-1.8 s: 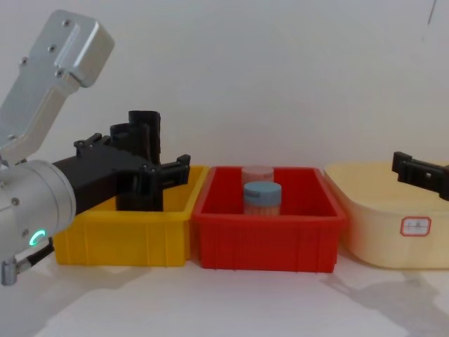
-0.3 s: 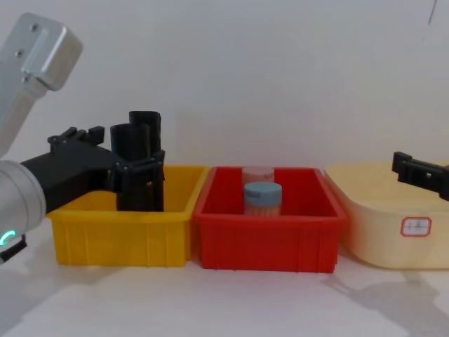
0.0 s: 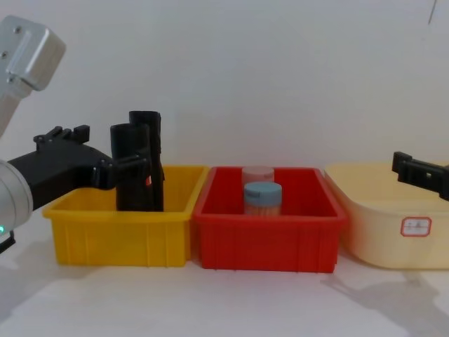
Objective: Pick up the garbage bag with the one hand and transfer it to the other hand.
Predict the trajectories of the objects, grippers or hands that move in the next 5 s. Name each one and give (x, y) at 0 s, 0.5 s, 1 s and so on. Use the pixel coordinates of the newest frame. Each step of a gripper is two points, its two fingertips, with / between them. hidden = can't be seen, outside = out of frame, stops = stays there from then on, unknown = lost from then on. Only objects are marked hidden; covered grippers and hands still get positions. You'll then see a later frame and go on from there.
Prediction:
black garbage bag roll: (133, 184) (133, 184) (133, 184) (133, 183) (133, 182) (133, 180) (176, 137) (218, 93) (266, 63) (307, 81) (326, 86)
robot's left gripper: (89, 128)/(145, 152) (89, 132)/(143, 151) (96, 135)/(148, 150) (110, 136)/(159, 149) (114, 138)/(152, 148) (127, 138)/(149, 144) (146, 91)/(164, 96) (187, 12)/(206, 17) (263, 5)/(282, 10) (305, 28)/(324, 33) (325, 29)/(344, 34)

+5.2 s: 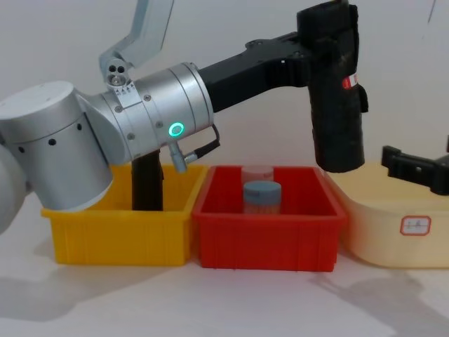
black garbage bag roll: (333, 86) (337, 86) (340, 86) (340, 86) (342, 83) (345, 80) (360, 70) (405, 86) (442, 107) (445, 169) (439, 198)
robot's left gripper: (329, 30)/(348, 34) (333, 30)/(353, 34) (335, 30)/(354, 34) (335, 29)/(354, 33) (335, 29)/(354, 33) (335, 29)/(355, 33) (328, 28)/(365, 35) (320, 27)/(372, 37) (320, 27)/(372, 37) (319, 26)/(372, 37) (297, 31)/(349, 42)
robot's right gripper: (382, 155)/(445, 141) (343, 137)/(403, 117) (319, 136)/(376, 114) (302, 134)/(356, 111) (297, 127)/(345, 110) (308, 114)/(339, 107) (326, 99)/(356, 95) (370, 108)/(398, 106) (431, 138)/outside outside outside

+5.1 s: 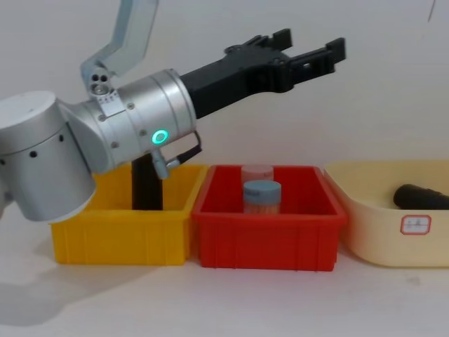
robot's left gripper: (289, 32)/(340, 44) (267, 50)/(317, 64) (263, 71)/(313, 85) (272, 78)/(322, 93) (277, 81)/(327, 95) stops
robot's right gripper: outside (407, 132)/outside (337, 149)/(377, 130) (302, 148)/(340, 130) (270, 156)/(306, 138) (246, 169)/(279, 150) (243, 167)/(276, 152) (244, 166)/(276, 154) (246, 177)/(278, 164) (249, 187)/(280, 174) (250, 195)/(280, 182)

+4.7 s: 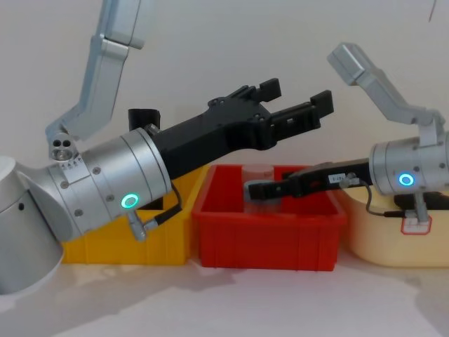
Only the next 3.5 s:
blue-lidded toothpick jar: (262, 213) (265, 211) (268, 193) (281, 170) (331, 146) (382, 185) (391, 201) (380, 201)
robot's right gripper: (249, 191)/(280, 178) (252, 196)/(278, 185) (254, 188)/(275, 181) (266, 150)/(288, 144) (322, 118)/(345, 111) (379, 137)/(404, 129) (392, 163)/(431, 149) (386, 129)/(426, 118)

